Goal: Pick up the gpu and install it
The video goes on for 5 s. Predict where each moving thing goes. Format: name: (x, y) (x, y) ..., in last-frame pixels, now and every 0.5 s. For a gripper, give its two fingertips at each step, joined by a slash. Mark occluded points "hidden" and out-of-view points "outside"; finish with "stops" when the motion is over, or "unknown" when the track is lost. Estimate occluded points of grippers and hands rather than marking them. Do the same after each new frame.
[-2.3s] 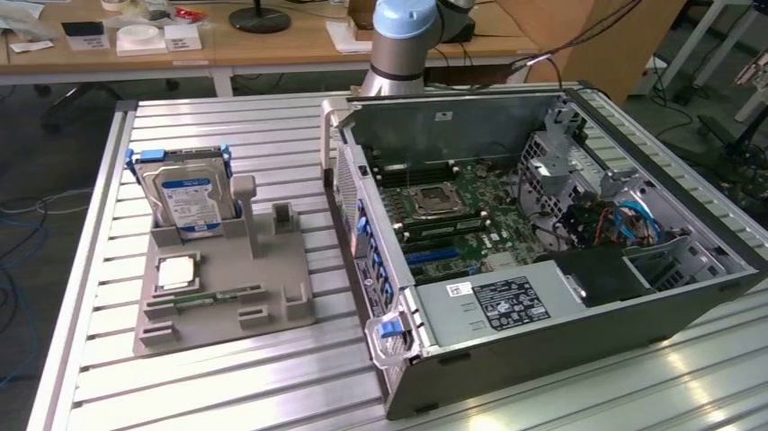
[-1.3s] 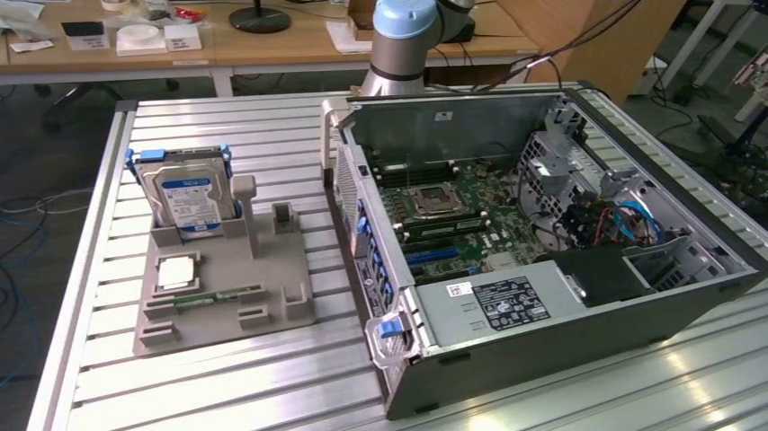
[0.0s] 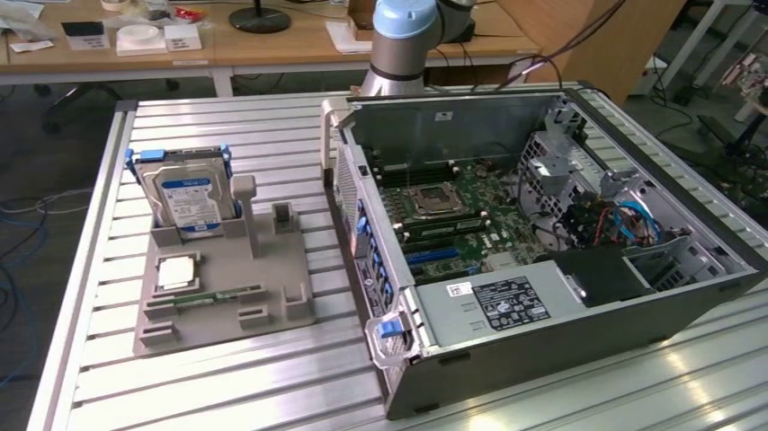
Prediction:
graphics card with black cooler: (760, 87) (753, 89) (745, 91) (737, 92) (729, 93) (720, 94) (710, 95) (700, 97) (690, 98) (679, 99) (668, 100)
gripper: outside outside outside/(761, 90) (759, 90)/(751, 91) (749, 91)/(742, 92) (734, 92)/(726, 93) (724, 93)/(715, 94) (713, 94)/(705, 95) (702, 95)/(694, 96) (691, 96)/(682, 97) (679, 97)/(671, 98)

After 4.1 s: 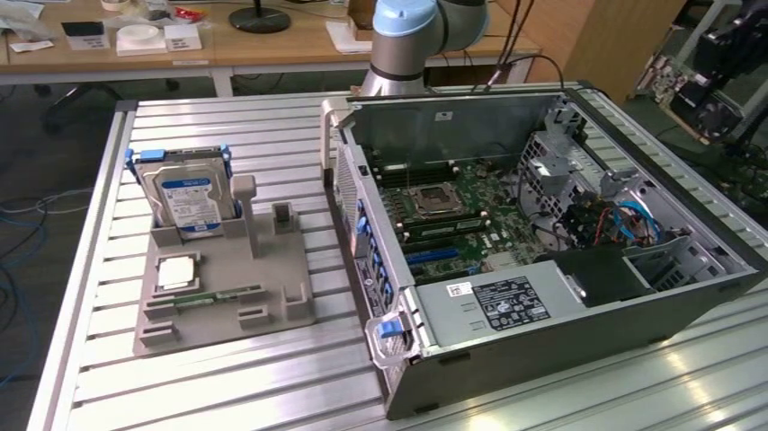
graphics card with black cooler: (688, 98) (677, 99) (666, 100) (655, 101) (643, 102) (631, 103) (618, 104) (606, 105) (592, 107) (578, 108) (563, 109)
gripper: (700, 95)/(691, 96) (689, 96)/(680, 97) (677, 97)/(668, 98) (665, 98)/(656, 99) (653, 99)/(644, 100) (641, 100)/(631, 101) (628, 102)/(618, 103) (615, 103)/(604, 104) (601, 105)/(590, 106) (587, 107)/(576, 108) (572, 109)/(561, 110)

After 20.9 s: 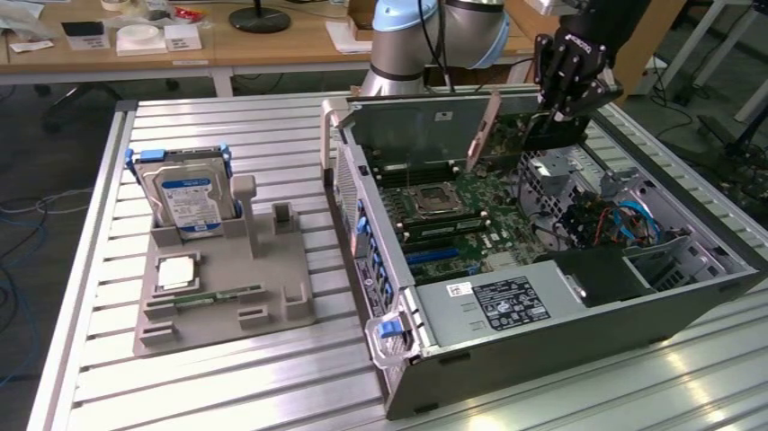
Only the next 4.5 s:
graphics card with black cooler: (529, 132) (528, 136) (527, 140) (527, 144) (526, 148) (526, 152) (527, 153) (527, 153) (523, 157) (520, 160)
gripper: (539, 124)/(546, 132) (539, 127)/(545, 135) (538, 132)/(545, 140) (536, 138)/(542, 146) (535, 142)/(542, 149) (537, 144)/(543, 152) (537, 145)/(544, 154) (537, 146)/(543, 154) (533, 148)/(540, 156) (530, 153)/(536, 162)

